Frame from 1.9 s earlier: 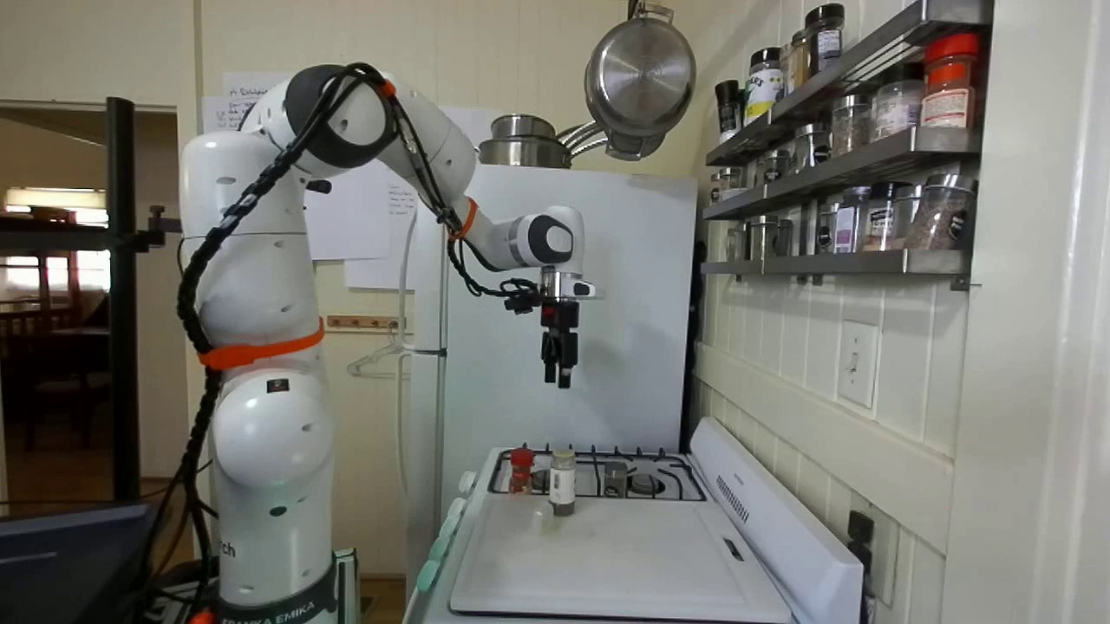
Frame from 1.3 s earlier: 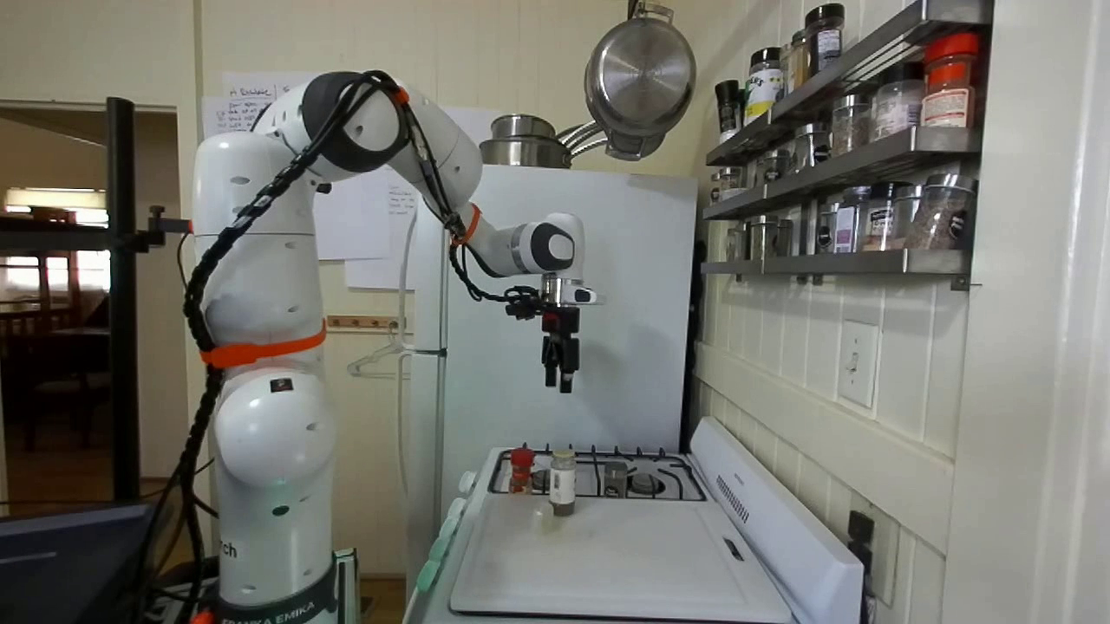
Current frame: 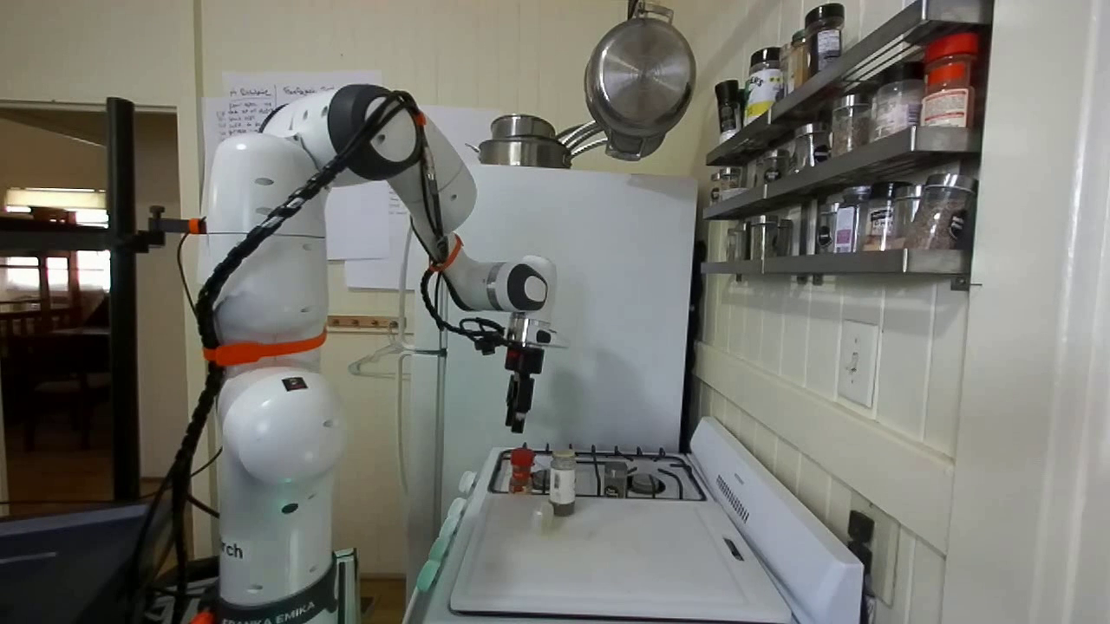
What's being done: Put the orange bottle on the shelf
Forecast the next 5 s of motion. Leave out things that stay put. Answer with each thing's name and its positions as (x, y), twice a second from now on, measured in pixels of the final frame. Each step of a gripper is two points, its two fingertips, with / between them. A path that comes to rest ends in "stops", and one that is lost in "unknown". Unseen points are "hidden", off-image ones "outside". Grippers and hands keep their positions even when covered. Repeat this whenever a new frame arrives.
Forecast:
gripper: (518, 432)/(511, 426) (525, 440)/(519, 437) (541, 444)/(534, 437) (538, 448)/(532, 437) (525, 451)/(522, 438) (521, 450)/(522, 437) (507, 448)/(514, 436) (499, 449)/(509, 440) (511, 452)/(519, 444) (519, 452)/(525, 443) (523, 451)/(527, 441)

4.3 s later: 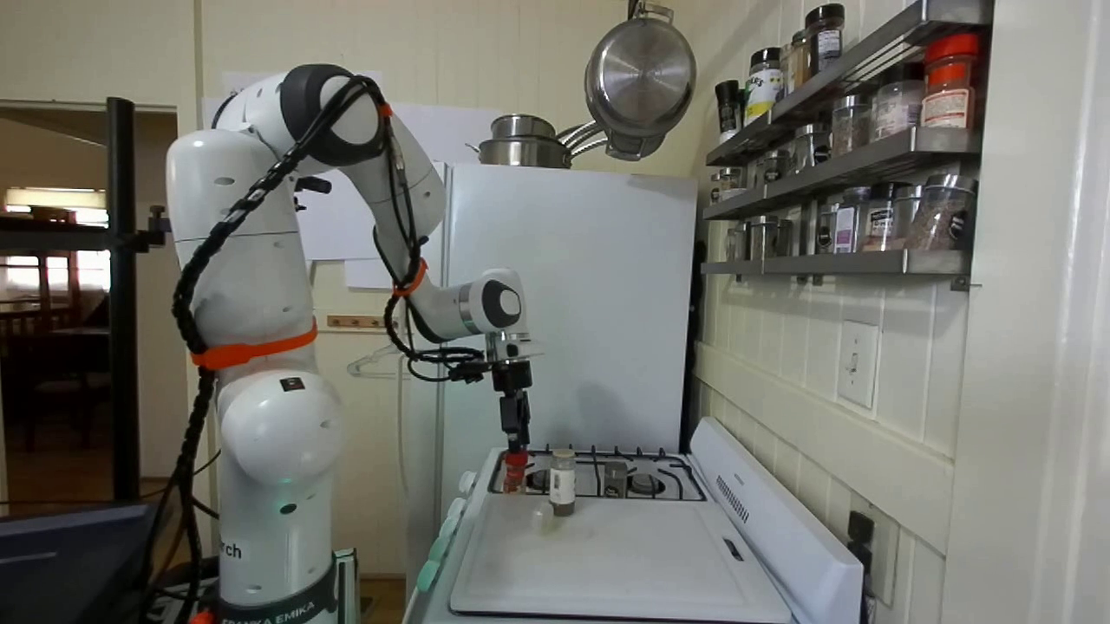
orange-capped spice bottle: (515, 471) (515, 471) (515, 471) (515, 471) (514, 471) (517, 470) (517, 470) (513, 445) (510, 413) (510, 382) (511, 372)
gripper: (517, 453)/(525, 444) (522, 450)/(527, 441) (525, 453)/(528, 442) (525, 456)/(527, 443) (518, 458)/(520, 444) (516, 461)/(518, 453) (517, 461)/(519, 453) (514, 436)/(515, 431) (513, 397)/(515, 397) (511, 363)/(515, 367) (512, 351)/(518, 356)

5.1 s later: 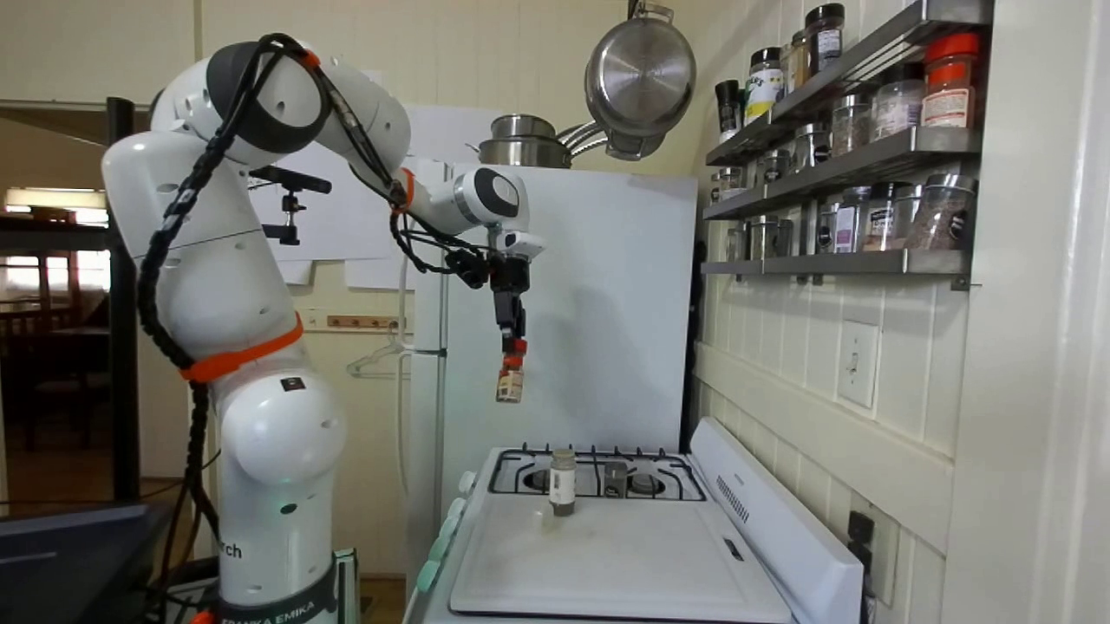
orange-capped spice bottle: (512, 371) (518, 369) (541, 364) (560, 368) (579, 375) (613, 393) (642, 414) (653, 437) (659, 460) (667, 482) (677, 496)
gripper: (512, 351)/(518, 356) (518, 349)/(526, 354) (538, 343)/(547, 347) (569, 351)/(573, 353) (571, 353)/(576, 356) (613, 370)/(615, 369) (639, 395)/(636, 389) (649, 409)/(645, 401) (654, 437)/(652, 424) (666, 473)/(664, 458) (679, 485)/(675, 470)

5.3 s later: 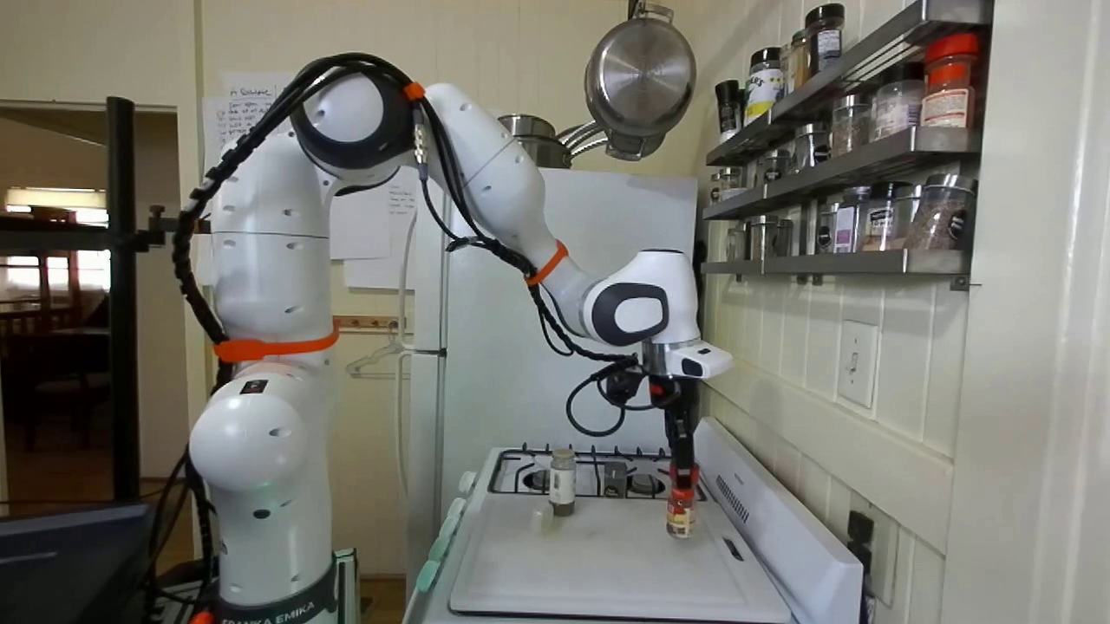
gripper: (684, 487)/(679, 473) (694, 485)/(688, 471) (704, 485)/(696, 472) (705, 478)/(690, 456) (697, 461)/(679, 444) (694, 465)/(675, 449) (697, 473)/(677, 457) (698, 486)/(675, 468) (701, 489)/(676, 475) (700, 494)/(677, 481) (704, 499)/(681, 485)

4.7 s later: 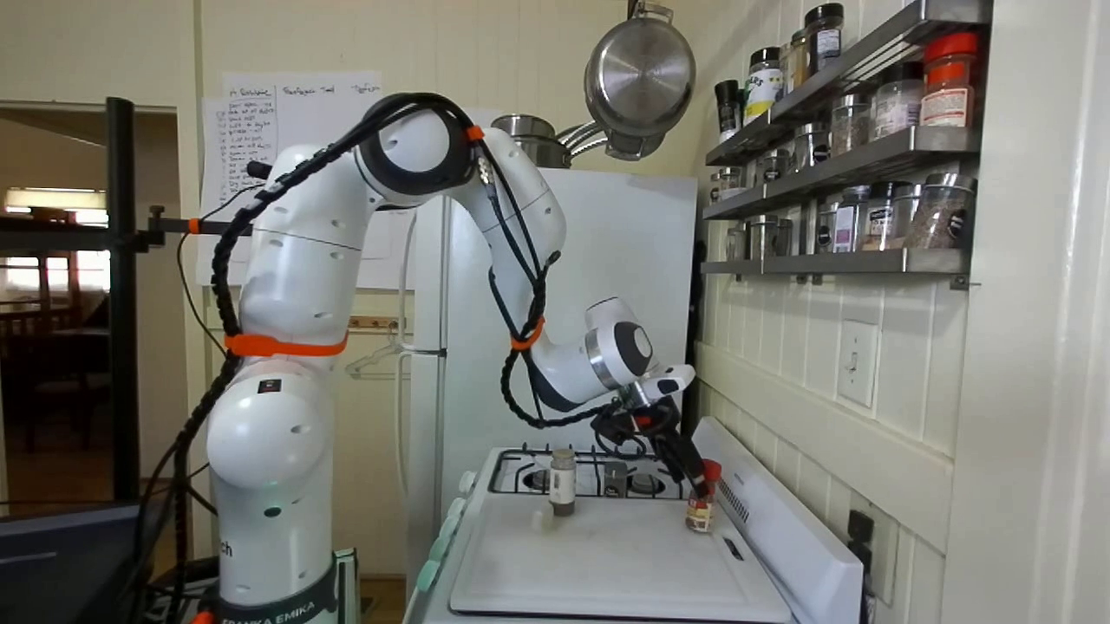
orange-capped spice bottle: (702, 497) (702, 497) (703, 497) (704, 497) (710, 492) (714, 452) (719, 413) (716, 358) (715, 337) (715, 328) (717, 289)
gripper: (703, 494)/(680, 481) (704, 502)/(680, 488) (710, 507)/(687, 493) (713, 513)/(698, 504) (717, 513)/(704, 506) (719, 496)/(707, 490) (728, 435)/(720, 435) (724, 364)/(722, 370) (723, 347)/(722, 353) (724, 346)/(723, 352) (731, 303)/(730, 310)

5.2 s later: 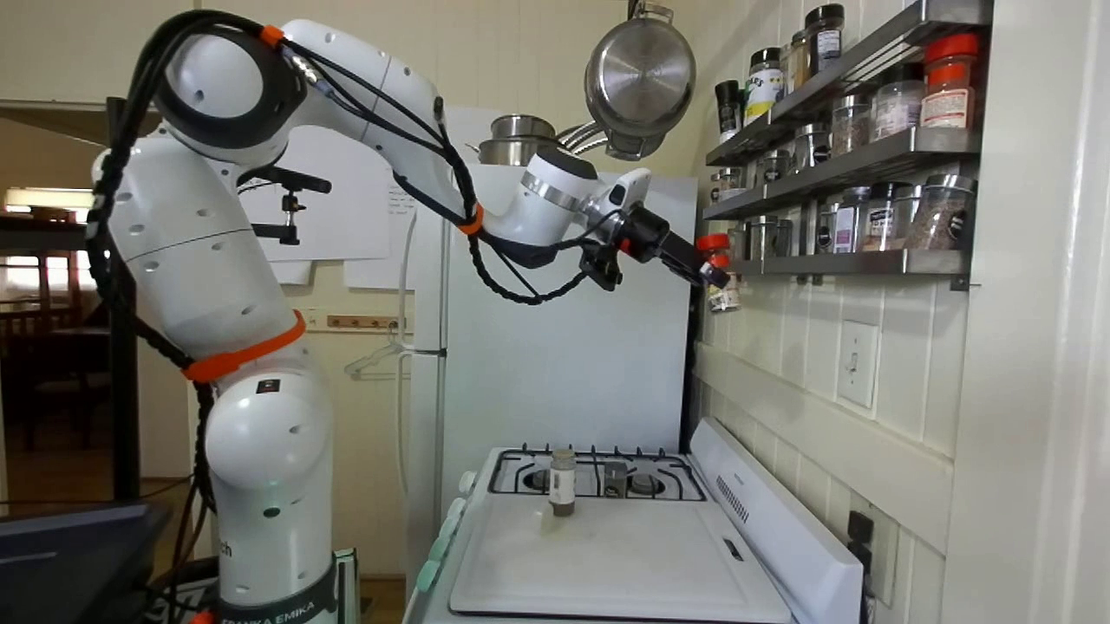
orange-capped spice bottle: (718, 274) (714, 211) (727, 147) (729, 141) (737, 112) (755, 86) (768, 66) (777, 49) (778, 39) (784, 27) (799, 21)
gripper: (728, 283)/(728, 290) (722, 214)/(726, 225) (737, 152)/(743, 166) (738, 151)/(744, 166) (746, 112)/(751, 129) (770, 78)/(773, 100) (786, 52)/(781, 77) (794, 53)/(786, 77) (793, 34)/(784, 60) (798, 14)/(785, 42) (815, 7)/(799, 36)

